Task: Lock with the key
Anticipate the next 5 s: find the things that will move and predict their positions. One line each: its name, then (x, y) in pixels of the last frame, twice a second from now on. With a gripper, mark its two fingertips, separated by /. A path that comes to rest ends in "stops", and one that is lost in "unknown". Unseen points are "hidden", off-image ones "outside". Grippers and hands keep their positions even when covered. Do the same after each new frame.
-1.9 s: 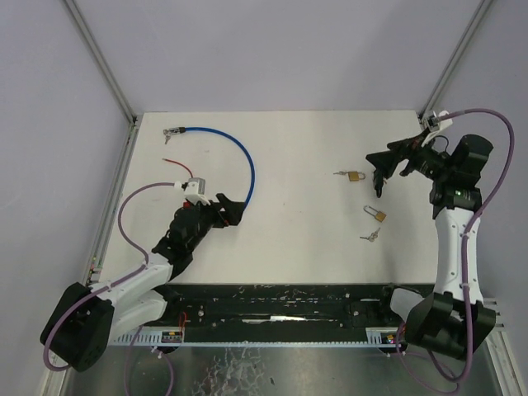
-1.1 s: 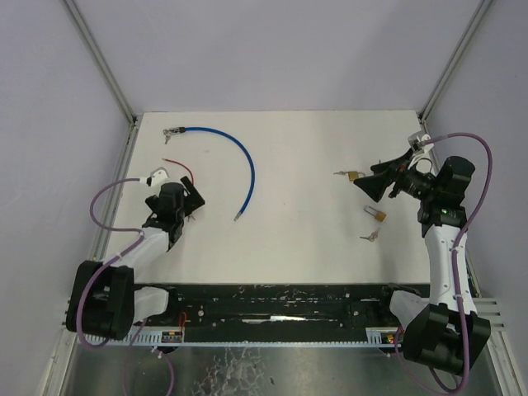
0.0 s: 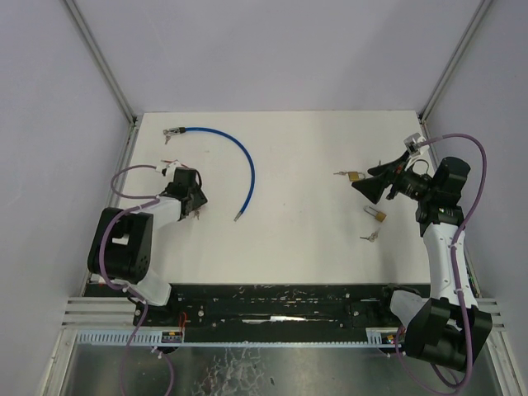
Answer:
red cable padlock with key: (189, 189) (196, 186) (217, 188) (260, 200) (299, 213) (313, 226) stops
robot's left gripper: (190, 205)/(201, 199) (195, 201)/(206, 196) (205, 204)/(212, 200) (246, 200)/(254, 201) (287, 221)/(291, 223) (302, 230)/(304, 232) (304, 232)/(307, 234) (304, 229)/(307, 232) (280, 203)/(289, 215) (266, 206)/(279, 229) (284, 213)/(295, 240)
robot's right gripper: (353, 182)/(367, 170) (353, 182)/(367, 170) (353, 183)/(367, 170) (351, 186)/(364, 172) (332, 226)/(338, 197) (328, 234)/(329, 210) (329, 223)/(330, 215) (330, 219)/(330, 219) (331, 220)/(331, 220) (330, 222)/(330, 222) (329, 225)/(329, 225)

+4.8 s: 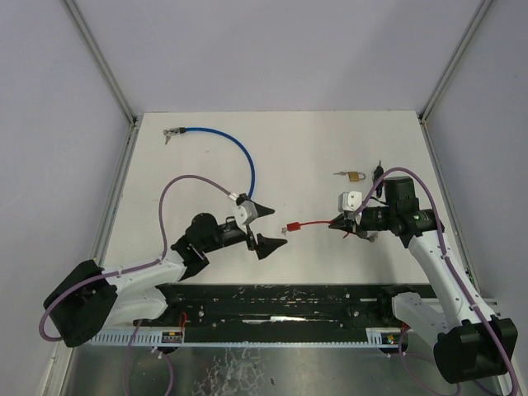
red cable padlock with key: (314, 224) (315, 224) (315, 225) (316, 227) (322, 225) (320, 225) (320, 220) (331, 200) (335, 196) (333, 197) (331, 199)
robot's left gripper: (276, 212)/(288, 240) (294, 217)/(300, 230) (297, 227)/(299, 233) (297, 233)/(299, 239) (303, 225)/(304, 231) (301, 227)/(302, 232) (293, 213)/(300, 236) (278, 207)/(289, 232) (320, 204)/(329, 220) (341, 197)/(347, 205) (351, 201)/(352, 202)
robot's right gripper: (329, 224)/(329, 224) (329, 226)/(329, 226) (329, 227)/(329, 227) (328, 232)/(328, 219) (315, 227)/(314, 216) (315, 227)/(315, 217) (317, 221)/(317, 221) (327, 190)/(327, 190) (333, 186)/(333, 186) stops

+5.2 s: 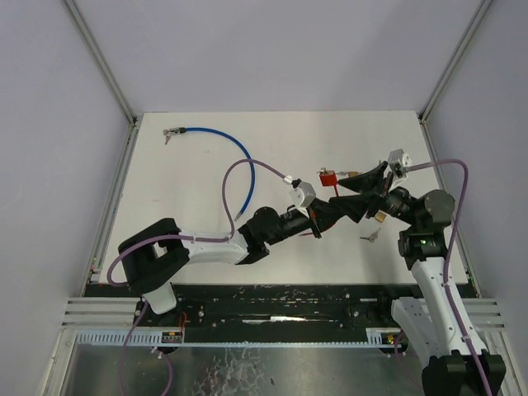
red cable padlock with key: (330, 200) (321, 216) (318, 221) (316, 226) (309, 232) (307, 236) (306, 238) (305, 238) (298, 237) (285, 233) (283, 233)
robot's left gripper: (346, 206)/(346, 208) (320, 219)/(321, 220) (319, 225)/(319, 227) (317, 217)/(323, 244) (337, 227)/(338, 241) (338, 232)/(338, 233) (336, 229)/(337, 234) (335, 231)/(335, 233) (324, 233)/(324, 235) (306, 223)/(306, 225) (305, 229)/(305, 230)
robot's right gripper: (331, 197)/(338, 180) (334, 214)/(343, 190) (334, 214)/(336, 203) (333, 214)/(334, 209) (332, 220)/(332, 214) (329, 226)/(329, 220) (329, 227)/(329, 222) (329, 227)/(329, 222) (330, 238)/(333, 206) (328, 236)/(332, 210) (322, 232)/(323, 222)

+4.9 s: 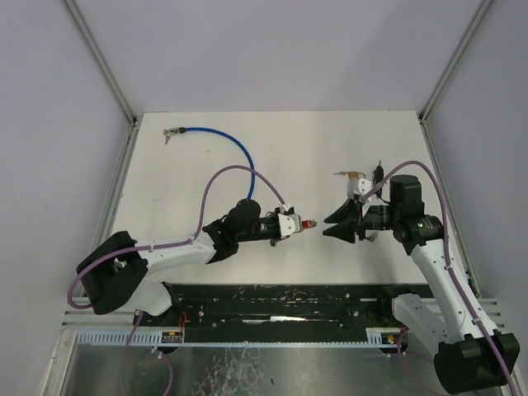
red cable padlock with key: (282, 232) (284, 235) (285, 236) (285, 238) (287, 242) (289, 245) (289, 247) (290, 247) (290, 245) (288, 240) (288, 235)
robot's left gripper: (304, 228)/(304, 230) (307, 232)/(307, 233) (307, 234)/(308, 235) (308, 235)/(308, 237) (306, 240)/(306, 242) (310, 246)/(310, 248) (311, 250)/(311, 251) (311, 250)/(311, 251) (308, 246)/(308, 247) (306, 240)/(306, 241) (312, 233)/(313, 235)
robot's right gripper: (323, 232)/(324, 221) (320, 233)/(320, 226) (319, 230)/(319, 227) (325, 250)/(324, 220) (328, 256)/(323, 224) (327, 249)/(324, 232) (324, 245)/(323, 237) (323, 242)/(323, 240) (322, 239)/(322, 239) (323, 247)/(324, 224) (319, 231)/(323, 210)

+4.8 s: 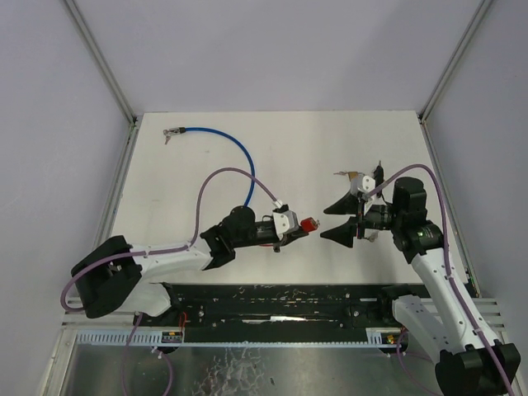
red cable padlock with key: (286, 235) (292, 236) (296, 235) (297, 234) (303, 228) (316, 208) (318, 194) (317, 197) (316, 196) (318, 201) (324, 213)
robot's left gripper: (309, 232)/(310, 233) (316, 232)/(316, 233) (320, 229)/(320, 231) (320, 228)/(321, 230) (305, 214)/(317, 237) (275, 217)/(290, 232) (272, 217)/(280, 209) (284, 199)/(287, 190) (282, 194)/(283, 189) (287, 188)/(287, 188) (311, 211)/(312, 212)
robot's right gripper: (321, 233)/(324, 212) (318, 226)/(321, 211) (316, 227)/(318, 216) (316, 225)/(317, 220) (321, 221)/(322, 216) (337, 195)/(340, 191) (341, 184)/(344, 181) (340, 186)/(343, 183) (340, 187)/(342, 184) (339, 191)/(341, 188) (331, 202)/(332, 198)

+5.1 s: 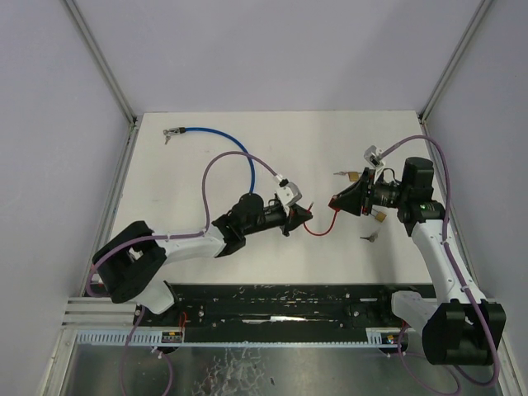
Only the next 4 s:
robot's left gripper: (312, 215)/(313, 216) (318, 221)/(319, 222) (323, 222)/(323, 223) (326, 221)/(326, 222) (325, 218)/(325, 220) (326, 221)/(326, 222) (330, 219)/(330, 220) stops

